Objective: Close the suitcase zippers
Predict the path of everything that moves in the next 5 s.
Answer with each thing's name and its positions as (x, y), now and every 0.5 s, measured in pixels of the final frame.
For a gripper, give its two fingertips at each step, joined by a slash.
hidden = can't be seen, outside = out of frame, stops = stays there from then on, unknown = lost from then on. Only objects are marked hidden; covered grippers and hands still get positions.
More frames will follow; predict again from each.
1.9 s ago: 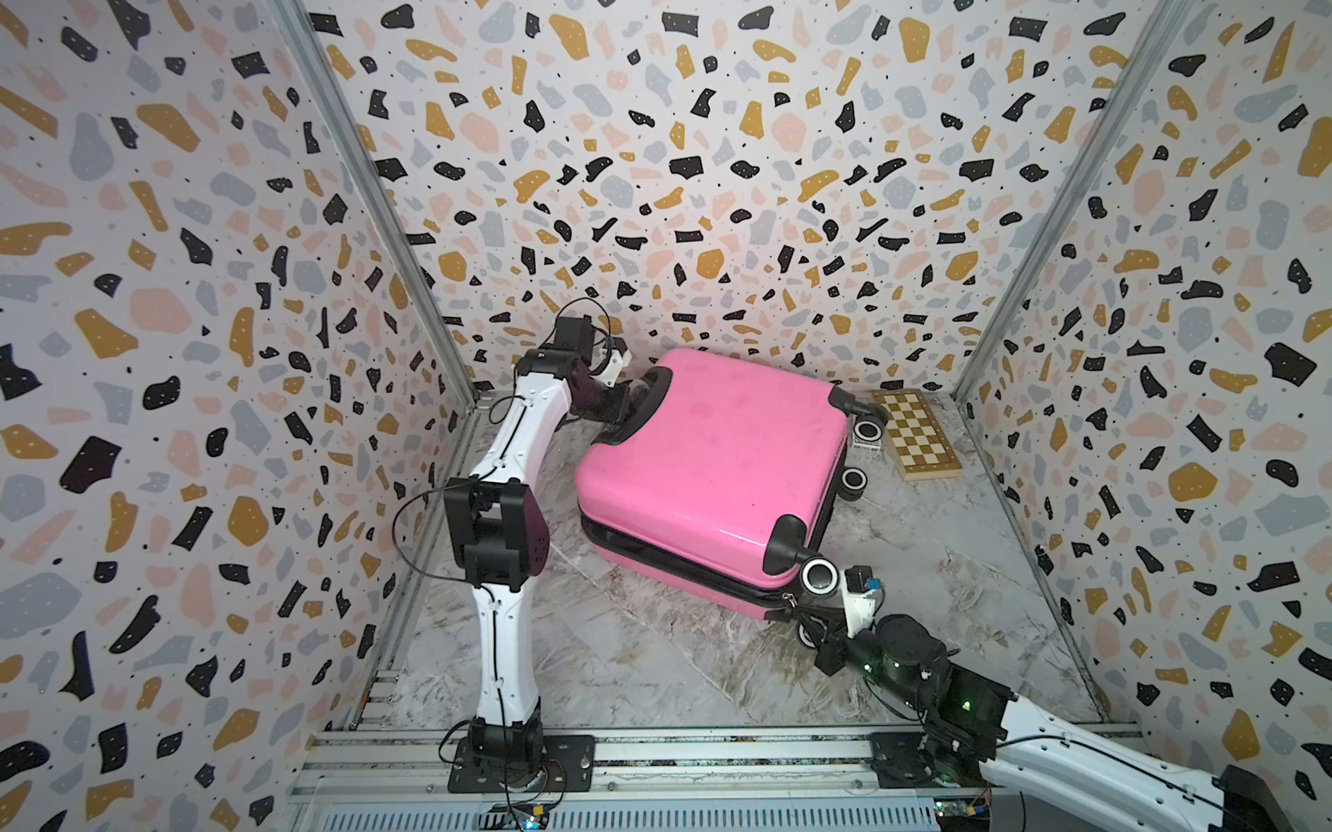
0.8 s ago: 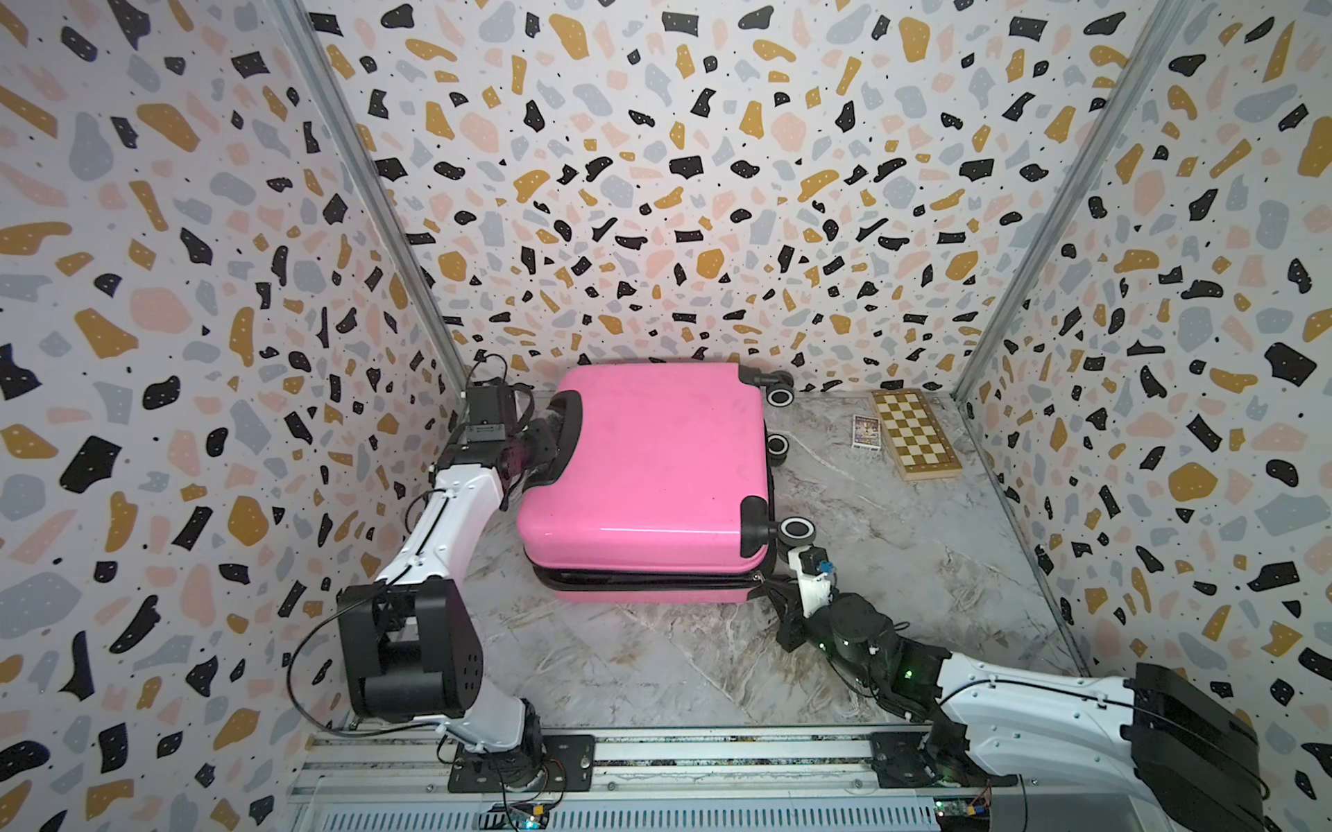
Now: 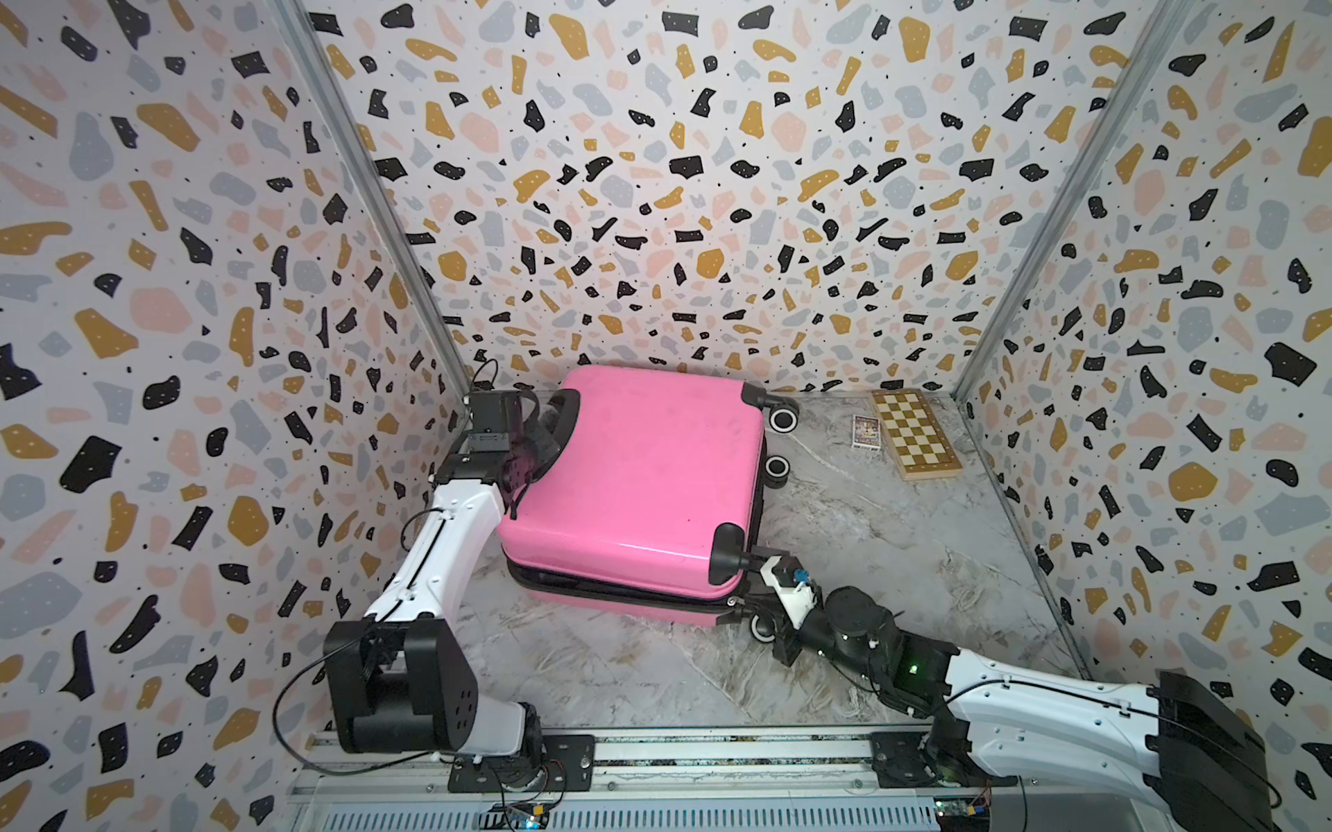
pink hard-shell suitcase: (639, 493) (664, 485) stops
robot's left gripper: (536, 445)/(537, 445) (547, 473)/(583, 453) (679, 468)/(718, 511) (747, 482)/(769, 532) (769, 483)/(788, 516) (784, 481)/(801, 509) (781, 461)/(790, 473) (754, 453)/(775, 489) (782, 494)/(790, 531) (811, 512)/(815, 542) (813, 517)/(816, 539)
robot's right gripper: (747, 598)/(749, 596) (800, 553)/(802, 552) (804, 547)/(806, 546) (807, 556)/(809, 555) (799, 565)/(801, 564) (782, 573)/(784, 572) (777, 585)/(778, 584) (790, 580)/(792, 579) stops

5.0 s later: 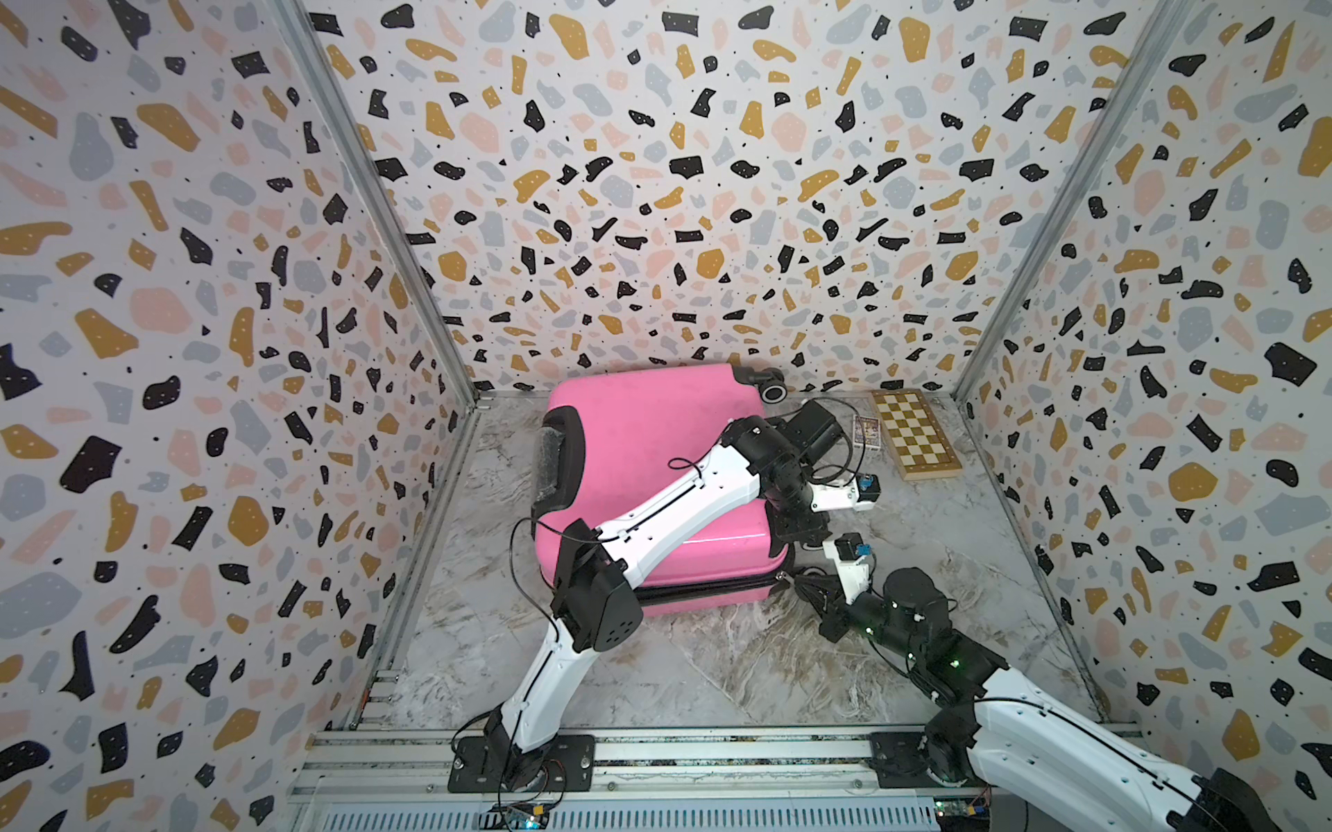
robot's left gripper: (813, 517)/(816, 539) (817, 506)/(820, 529) (818, 504)/(822, 527) (822, 495)/(829, 517) (795, 423)/(824, 477) (586, 381)/(639, 391) (515, 460)/(555, 445) (552, 469)/(565, 464) stops
robot's right gripper: (796, 581)/(797, 580) (795, 586)/(796, 585) (782, 596)/(783, 595) (764, 594)/(765, 593) (779, 582)/(780, 581) (779, 583)/(780, 582) (777, 584)/(778, 583) (775, 586)/(776, 585) (770, 582)/(779, 574) (756, 588)/(767, 577) (760, 580)/(762, 579)

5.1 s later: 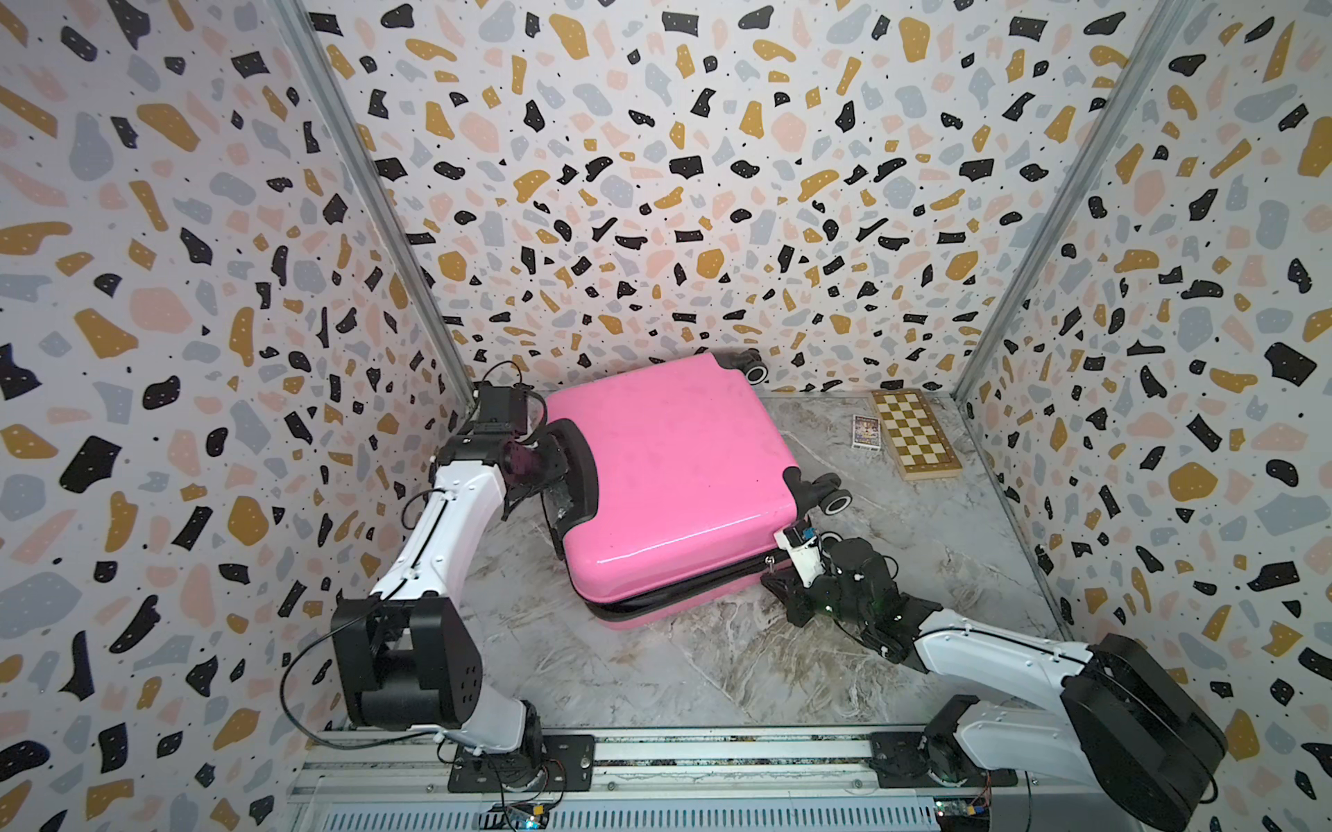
pink hard-shell suitcase: (674, 487) (674, 487) (674, 487) (674, 487) (667, 496) (664, 501) (690, 479) (701, 470) (700, 470) (691, 472) (676, 474)
robot's left gripper: (552, 476)/(564, 469) (551, 480)/(563, 473) (550, 482)/(562, 474) (548, 489)/(560, 481) (540, 515)/(551, 504) (543, 527)/(554, 514) (547, 467)/(601, 446) (629, 484)/(652, 529) (667, 515)/(668, 557) (680, 529)/(679, 543) (672, 528)/(673, 544)
robot's right gripper: (761, 580)/(763, 578) (760, 572)/(767, 567) (770, 569)/(780, 562) (774, 567)/(776, 566) (746, 599)/(747, 597) (687, 651)/(687, 649) (759, 588)/(760, 586) (795, 559)/(796, 558) (795, 559)/(796, 558) (797, 555)/(798, 554) (784, 575)/(785, 573)

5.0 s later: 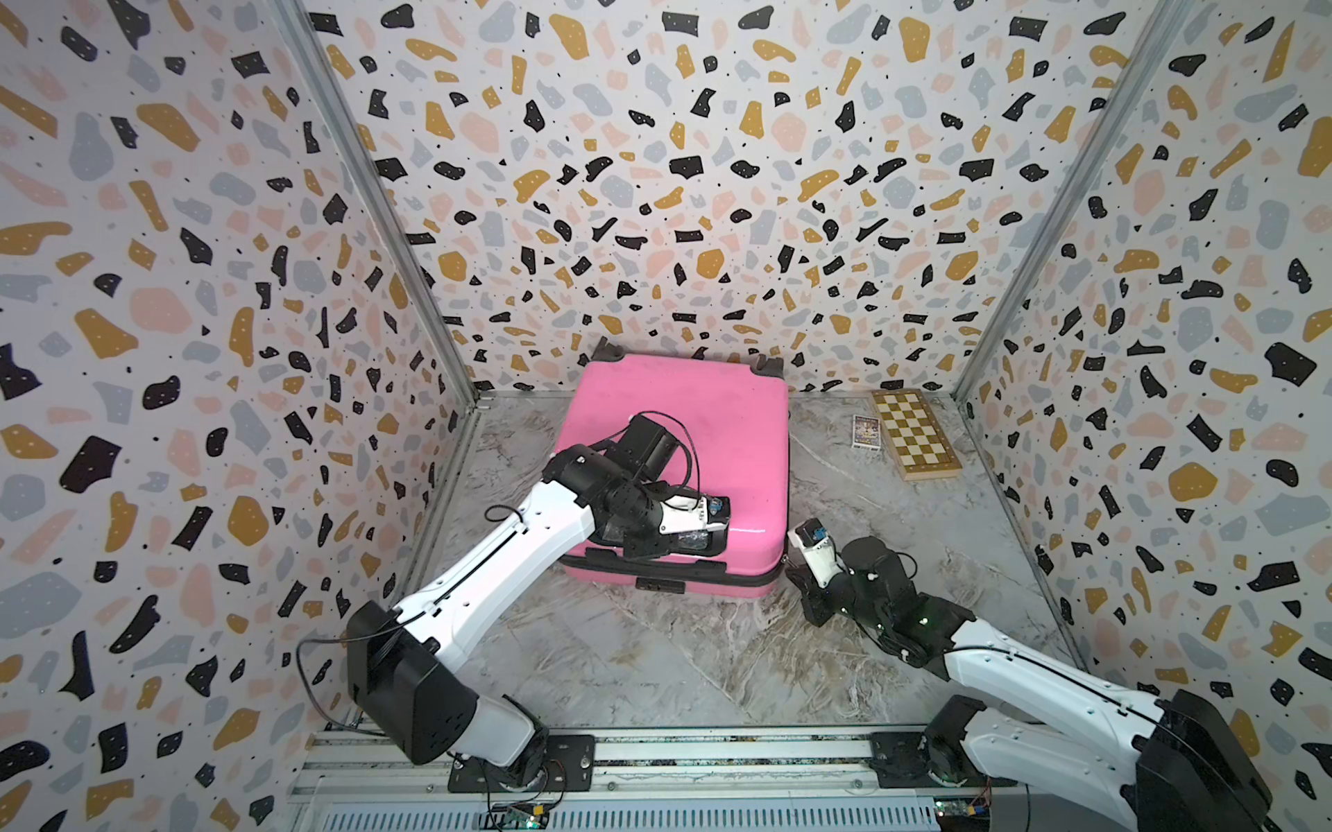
pink hard-shell suitcase: (676, 474) (637, 489) (622, 499) (612, 532) (631, 503) (639, 497) (639, 497) (639, 497) (639, 497) (641, 497) (647, 488)
robot's left gripper: (672, 528)/(673, 544) (665, 534)/(672, 548) (687, 534)/(700, 541) (690, 436)/(690, 436) (649, 428)/(684, 441) (691, 511)/(716, 532) (705, 534)/(722, 554) (710, 533)/(718, 542) (708, 538)/(715, 548) (714, 536)/(722, 544) (751, 498)/(761, 503)
robot's right gripper: (784, 575)/(785, 573) (752, 591)/(753, 590) (739, 586)/(741, 585) (701, 639)/(701, 637) (753, 569)/(754, 568) (767, 553)/(768, 552) (765, 554)/(766, 553) (767, 562)/(768, 561) (753, 574)/(754, 572) (738, 590)/(739, 589) (699, 638)/(700, 636)

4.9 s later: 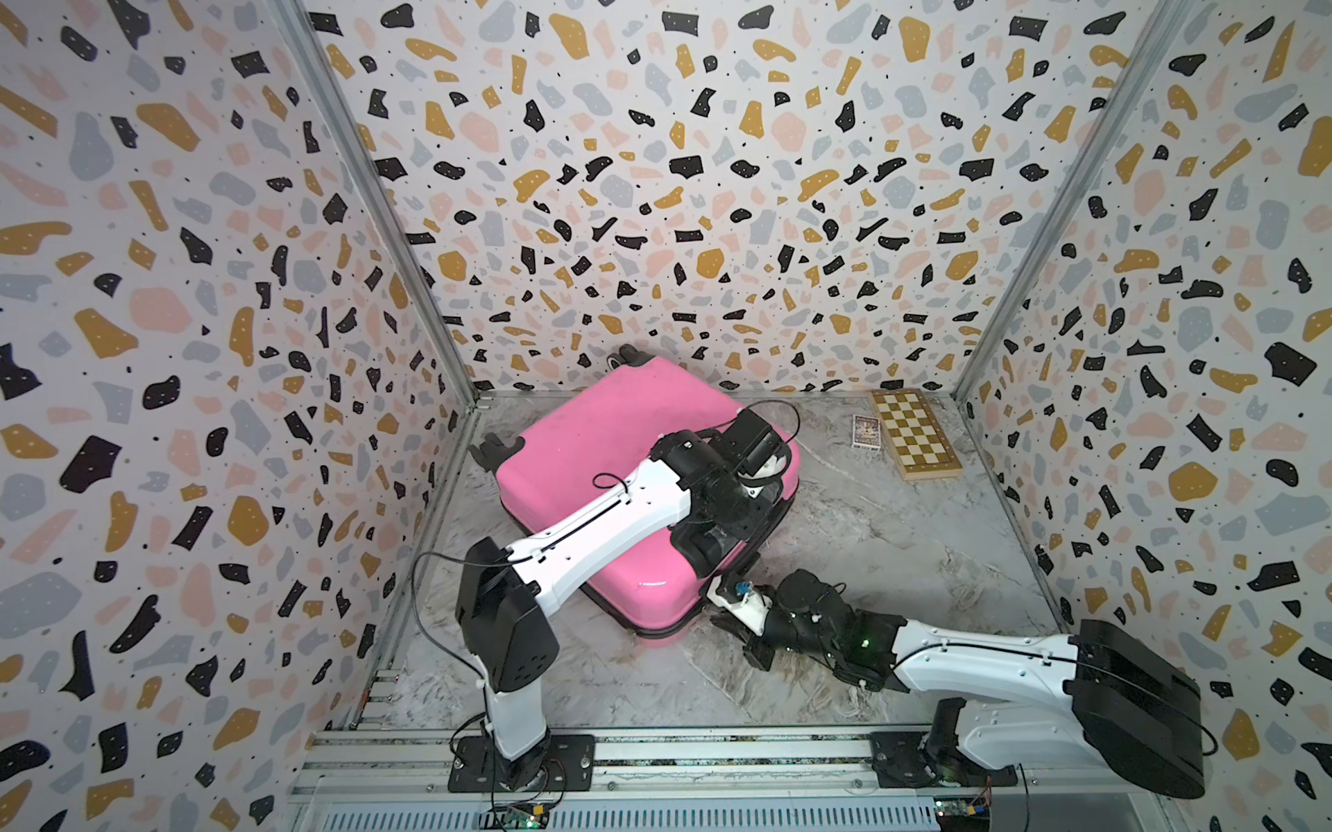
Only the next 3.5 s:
pink hard-shell suitcase: (645, 491) (653, 480) (652, 479) (651, 478) (651, 474) (657, 467) stops
robot's left gripper: (740, 515)/(750, 521) (759, 484)/(770, 488) (694, 413)/(745, 435) (521, 496)/(579, 493) (497, 559)/(548, 544) (501, 518)/(551, 509) stops
robot's right gripper: (710, 623)/(711, 621) (697, 632)/(697, 630) (739, 565)/(760, 542) (864, 500)/(897, 500) (895, 515)/(927, 521) (891, 503)/(924, 508) (870, 517)/(922, 517) (871, 515)/(923, 515)

